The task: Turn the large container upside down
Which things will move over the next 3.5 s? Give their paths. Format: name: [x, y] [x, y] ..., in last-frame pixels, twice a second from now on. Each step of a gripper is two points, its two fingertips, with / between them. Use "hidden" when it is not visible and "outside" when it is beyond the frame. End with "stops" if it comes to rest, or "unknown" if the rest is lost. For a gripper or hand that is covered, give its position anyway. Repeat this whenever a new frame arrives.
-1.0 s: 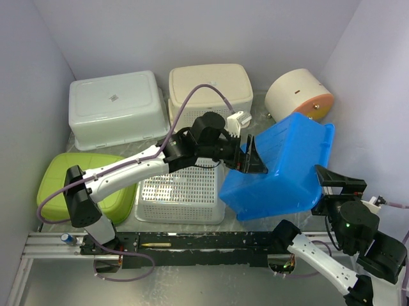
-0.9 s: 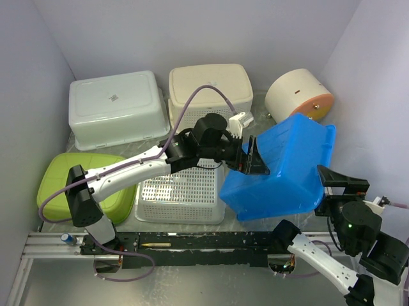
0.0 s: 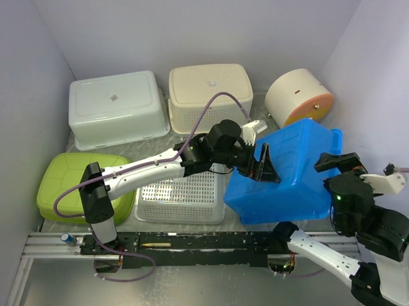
large blue plastic tub: [285, 173] [289, 175] [296, 188] [284, 182] stops
robot's left gripper: [265, 176]/[280, 182] [270, 181]/[284, 188] [272, 187]/[286, 194] [265, 182]/[280, 189] [238, 156]/[255, 160] [182, 140]/[203, 142] [154, 143]/[176, 144] [140, 140]/[163, 138]
robot's right gripper: [324, 153]/[341, 175] [326, 148]/[348, 170] [320, 140]/[344, 158] [297, 148]/[321, 165] [273, 159]/[295, 174] [247, 141]/[273, 149] [248, 128]/[271, 137] [274, 126]/[297, 139]

